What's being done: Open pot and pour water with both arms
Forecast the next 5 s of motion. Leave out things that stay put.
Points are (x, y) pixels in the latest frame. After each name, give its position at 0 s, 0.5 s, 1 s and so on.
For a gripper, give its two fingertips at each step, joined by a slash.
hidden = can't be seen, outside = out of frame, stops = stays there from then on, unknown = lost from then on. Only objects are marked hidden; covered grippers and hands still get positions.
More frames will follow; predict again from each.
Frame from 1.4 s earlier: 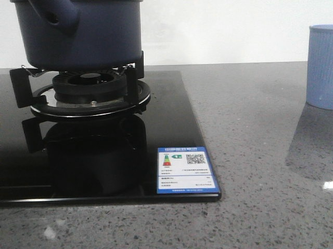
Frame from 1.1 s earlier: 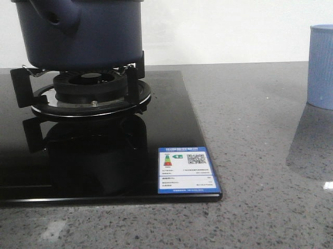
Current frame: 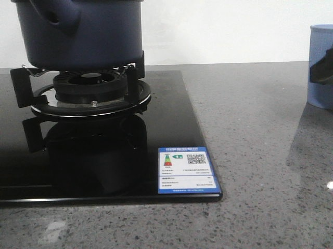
light blue ribbed cup: (321, 67) (321, 67) (320, 64) (316, 46) hidden hidden hidden hidden hidden hidden hidden
right gripper: (311, 74)/(332, 72) (307, 76)/(332, 73) (303, 74)/(332, 71) (297, 59)/(332, 56) outside outside outside outside outside outside outside

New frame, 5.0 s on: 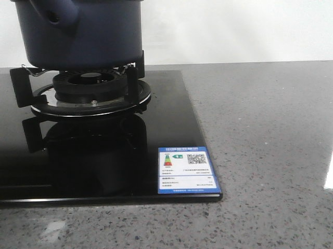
light blue ribbed cup: hidden hidden hidden hidden hidden (324, 39) (321, 51) (317, 64) stops
right gripper: outside outside outside outside outside (317, 46)/(332, 44) (308, 60)/(332, 57) (299, 74)/(332, 70) (312, 63)/(332, 61) outside outside

